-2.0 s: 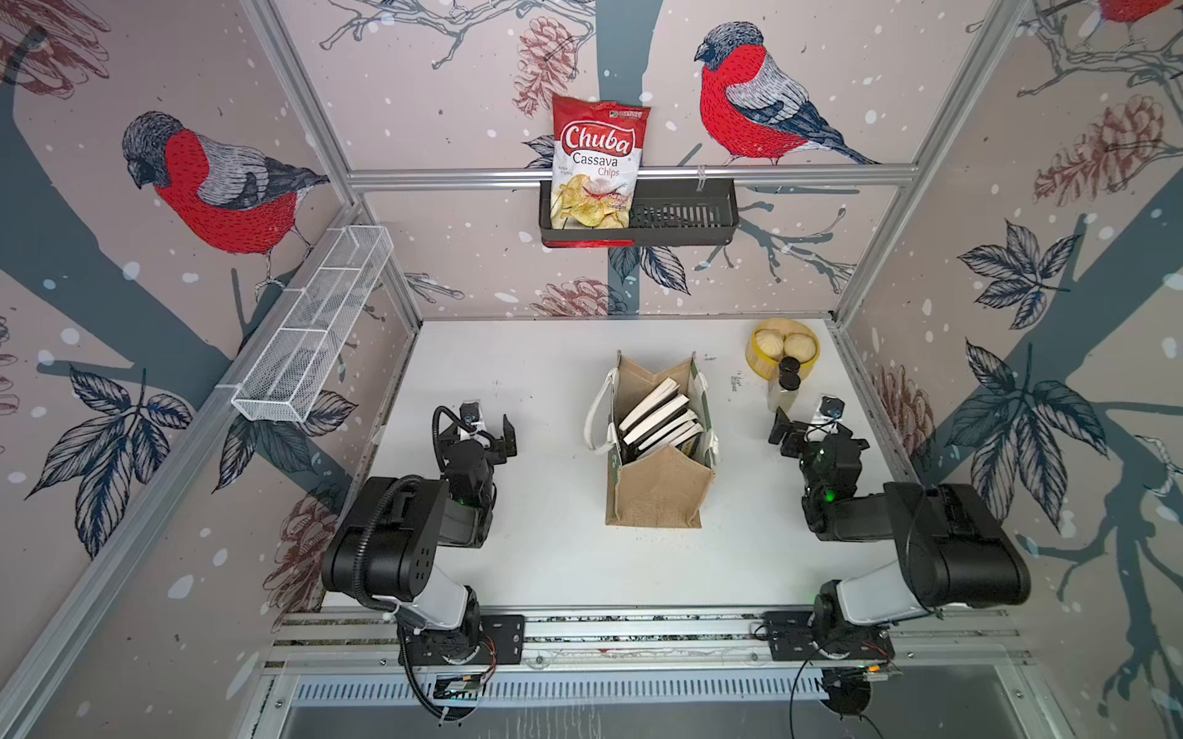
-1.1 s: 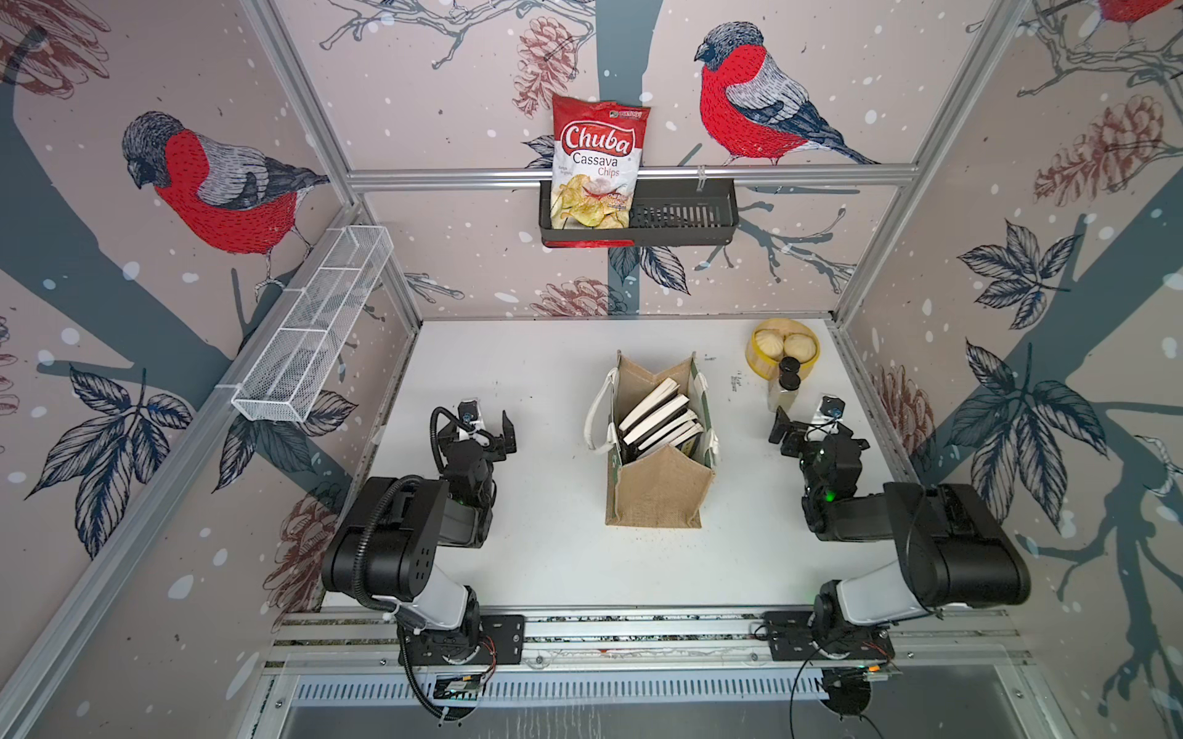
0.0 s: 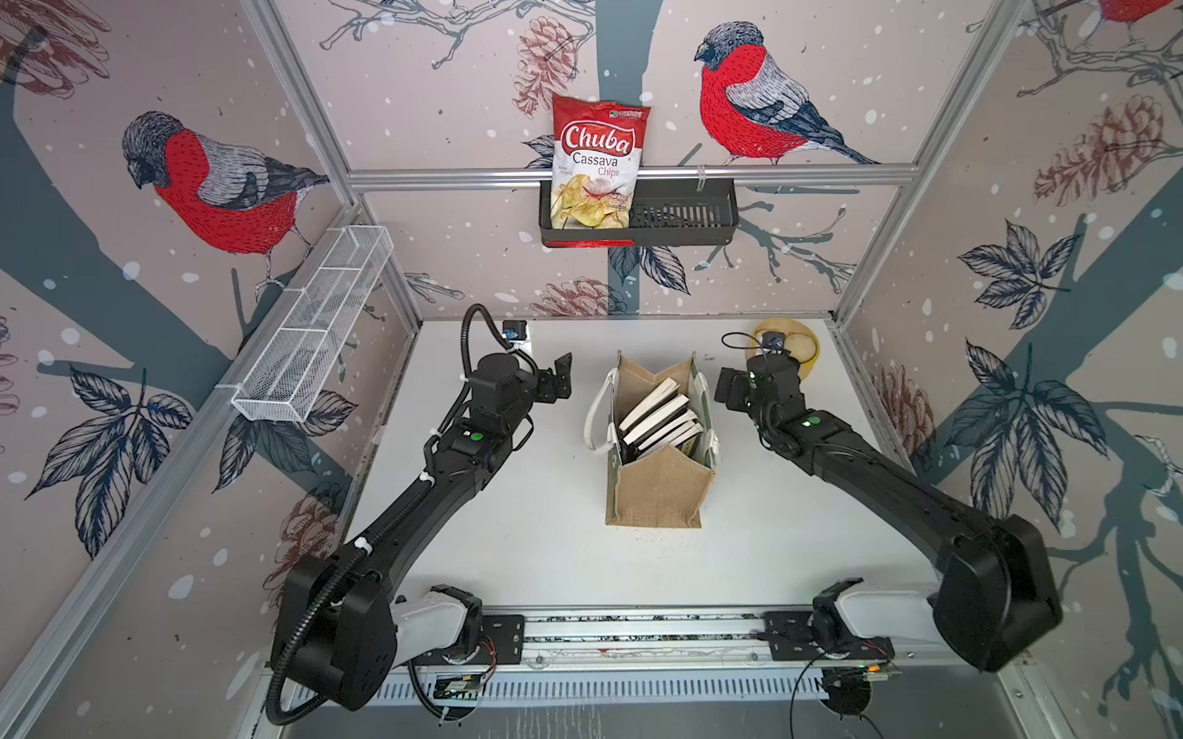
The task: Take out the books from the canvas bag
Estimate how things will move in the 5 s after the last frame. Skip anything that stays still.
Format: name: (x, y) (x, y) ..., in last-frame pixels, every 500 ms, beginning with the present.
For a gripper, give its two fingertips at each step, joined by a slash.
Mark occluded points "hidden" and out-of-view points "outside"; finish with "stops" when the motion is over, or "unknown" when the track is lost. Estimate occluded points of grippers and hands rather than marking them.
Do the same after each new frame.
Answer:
robot's left gripper: (523, 352)/(568, 355) (582, 347)/(620, 360) (588, 350)/(623, 364) (602, 359)/(630, 371) (610, 366)/(634, 376) (620, 370)/(643, 381) stops
robot's right gripper: (724, 373)/(768, 380) (701, 391)/(741, 399) (670, 391)/(704, 402) (658, 401)/(686, 411) (670, 405)/(692, 415) (662, 397)/(681, 406) (657, 393)/(677, 402) (660, 395)/(678, 404) (659, 397)/(673, 404) (664, 398)/(668, 400) (669, 386)/(673, 388)

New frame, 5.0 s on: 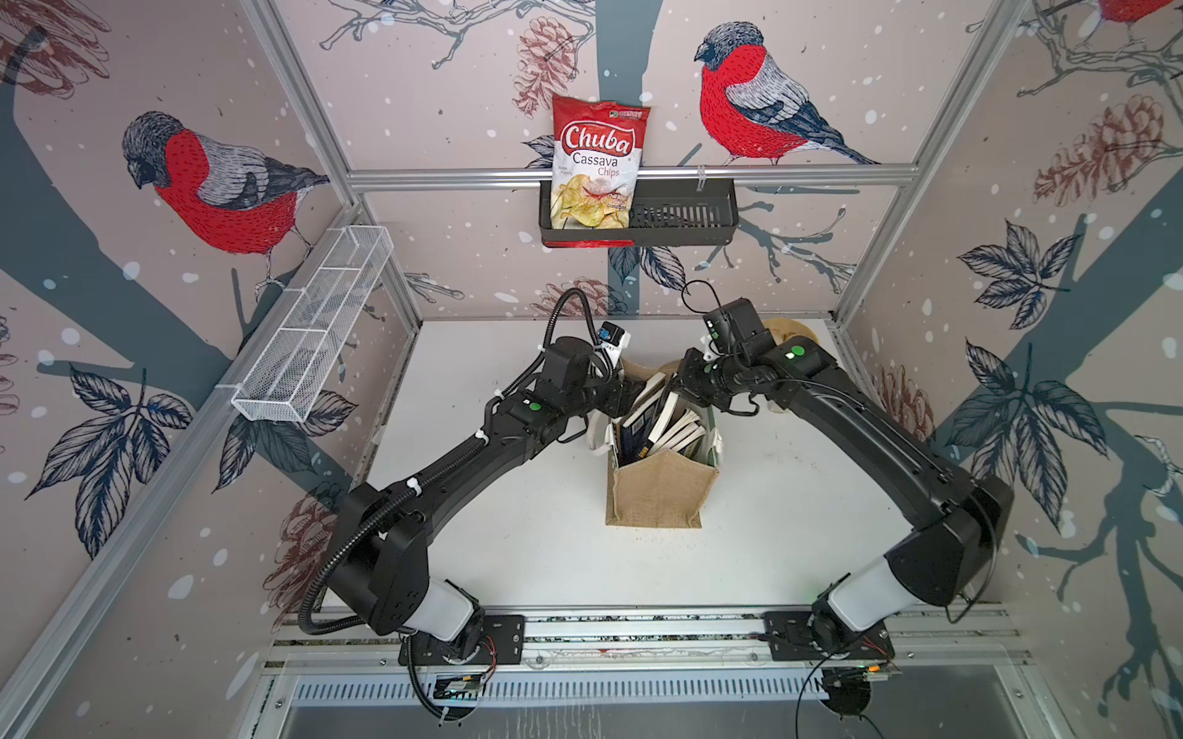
black book with gold lettering: (658, 419) (674, 394) (709, 363) (756, 327) (782, 358) (737, 405) (729, 427) (733, 444) stops
robot's left gripper: (623, 372)/(645, 384) (620, 372)/(643, 384) (620, 373)/(643, 384) (620, 374)/(642, 385) (617, 375)/(639, 385) (617, 377)/(639, 386) (617, 379)/(640, 389) (615, 379)/(638, 388) (610, 371)/(633, 381) (606, 364)/(631, 375) (595, 360)/(626, 374)
robot's right gripper: (669, 386)/(673, 388) (684, 357)/(688, 359) (726, 329)/(729, 332) (802, 309)/(805, 312) (817, 343)/(821, 346) (761, 384)/(765, 386) (764, 431)/(767, 434) (760, 457)/(785, 481) (728, 415)/(758, 433) (666, 372)/(700, 385) (645, 380)/(676, 389)

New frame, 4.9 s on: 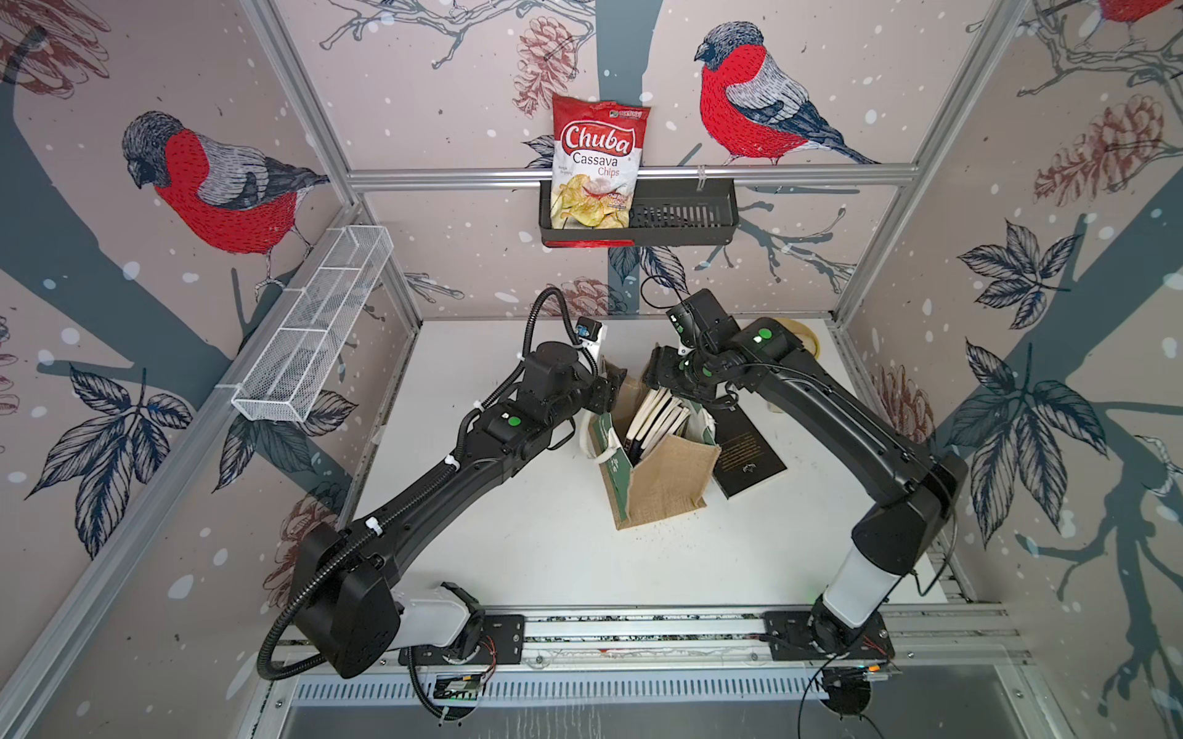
brown and orange book: (645, 410) (645, 412) (645, 412) (645, 410) (643, 400) (629, 355) (586, 288) (528, 341) (529, 354) (523, 369) (516, 394)
navy book with yellow label: (667, 436) (667, 436) (667, 436) (667, 436) (667, 436) (665, 436) (659, 436) (650, 434) (641, 434) stops
robot's left gripper: (594, 359)/(625, 371) (634, 365)/(666, 388) (643, 398)/(669, 422) (642, 408)/(653, 417) (644, 394)/(649, 397) (642, 336)/(648, 340) (556, 270)/(564, 272) (505, 325)/(512, 325) (513, 335)/(518, 334) (490, 362)/(494, 359) (465, 383)/(501, 363)
robot's right gripper: (644, 379)/(676, 389) (681, 367)/(710, 381) (696, 379)/(722, 393) (689, 387)/(715, 399) (678, 399)/(704, 408) (678, 403)/(703, 411) stops

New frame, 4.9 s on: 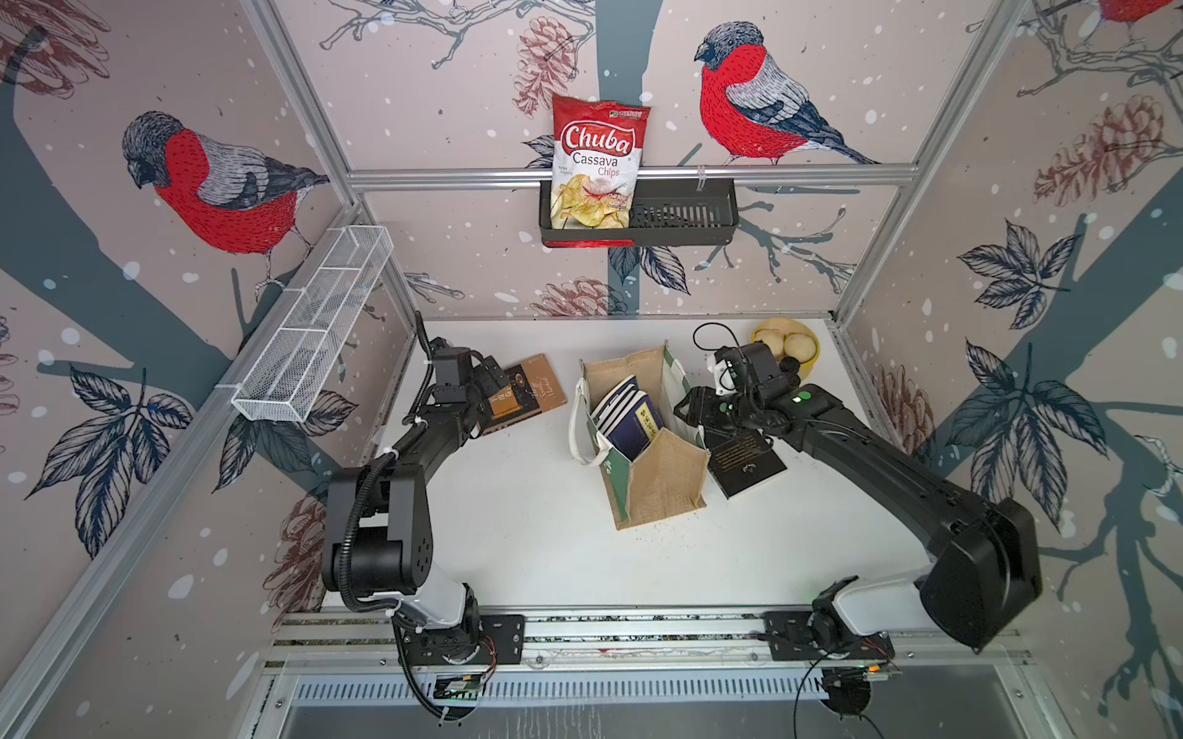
tan and green canvas bag: (643, 440) (640, 440) (642, 440) (633, 434) (615, 441) stops
navy book with yellow label: (638, 434) (632, 434) (633, 434) (622, 433) (600, 438) stops
robot's left gripper: (460, 387)/(495, 365) (548, 348)/(587, 346) (576, 396)/(605, 399) (585, 392)/(587, 393) (556, 399)/(558, 399) (549, 386)/(577, 390) (560, 388)/(583, 394) (564, 374)/(591, 386) (580, 377)/(608, 392) (575, 387)/(610, 405) (593, 395)/(623, 408)
robot's right gripper: (675, 411)/(697, 418) (672, 405)/(694, 411) (673, 402)/(693, 407) (674, 409)/(675, 409) (643, 416)/(643, 416) (646, 404)/(661, 407) (637, 371)/(656, 373) (640, 403)/(660, 403) (663, 414)/(664, 414) (665, 418)/(665, 418) (671, 420)/(672, 421)

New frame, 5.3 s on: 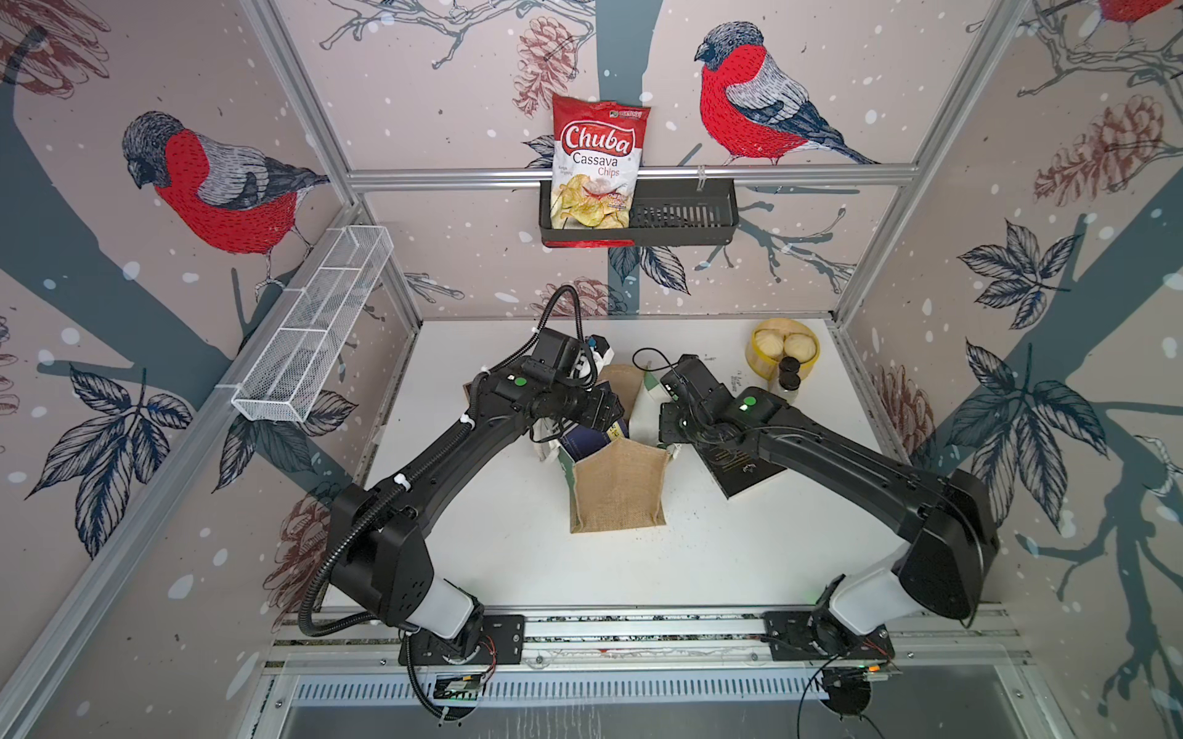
navy book with yellow label: (593, 442) (596, 438) (604, 439) (610, 439) (603, 437) (605, 436) (607, 436) (608, 436) (609, 437) (614, 441) (620, 447)
robot's left gripper: (594, 400)/(623, 412) (576, 392)/(610, 407) (603, 399)/(623, 406) (619, 406)/(619, 407) (618, 392)/(619, 392) (598, 386)/(620, 395) (572, 388)/(608, 407) (579, 379)/(615, 398) (528, 371)/(571, 377) (573, 394)/(591, 396) (601, 398)/(603, 398)
robot's right gripper: (670, 422)/(671, 422) (673, 423)/(674, 423) (672, 426)/(673, 426) (672, 427)/(673, 427) (672, 428)/(673, 428) (674, 431)/(674, 431) (676, 434)/(677, 434) (679, 438)/(680, 438) (685, 439)/(685, 439) (687, 439)/(688, 439) (676, 413)/(702, 415)

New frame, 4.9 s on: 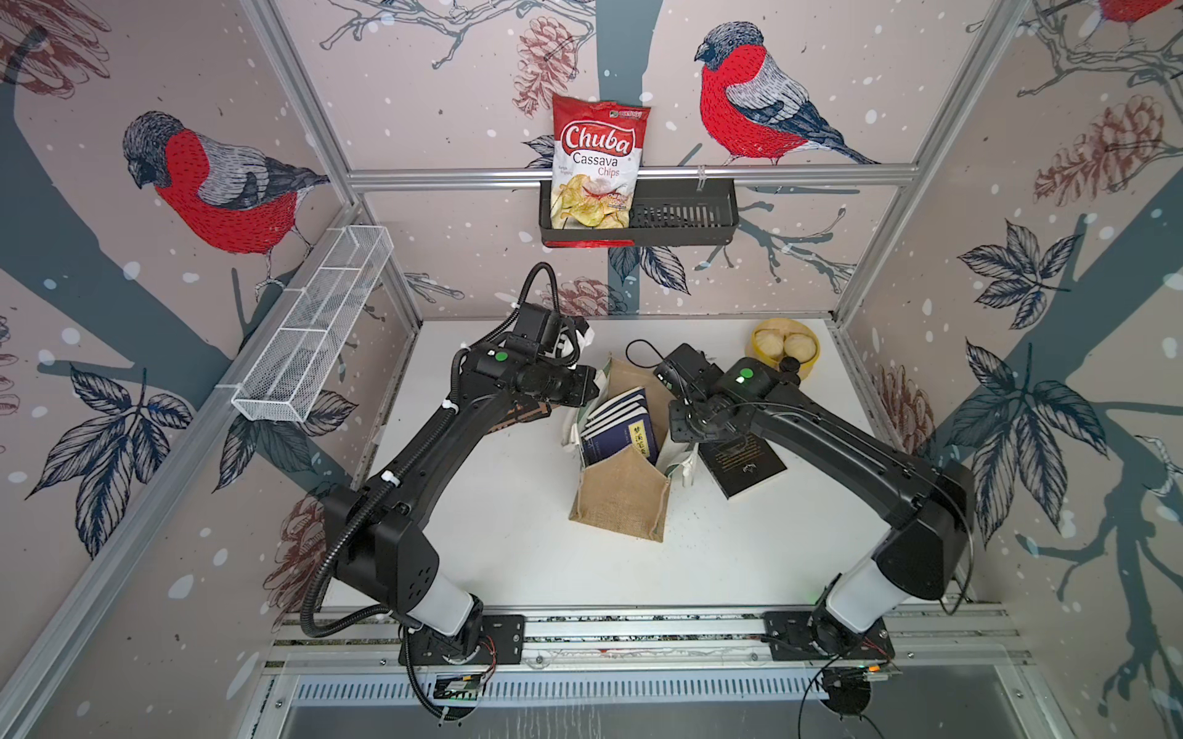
robot's left gripper: (596, 392)/(598, 392) (605, 403)/(606, 403) (607, 410)/(609, 411) (609, 417)/(610, 418) (608, 417)/(610, 417) (607, 416)/(609, 417) (607, 417)/(609, 417) (607, 418)/(609, 418) (607, 418)/(609, 419) (607, 417)/(609, 417) (587, 411)/(588, 411)
robot's right gripper: (679, 427)/(702, 427) (645, 410)/(671, 417) (616, 427)/(636, 434) (628, 437)/(646, 446) (620, 427)/(636, 436) (630, 439)/(644, 446) (622, 428)/(636, 436) (626, 435)/(639, 442) (626, 438)/(640, 445) (641, 442)/(642, 442) (641, 421)/(642, 422)

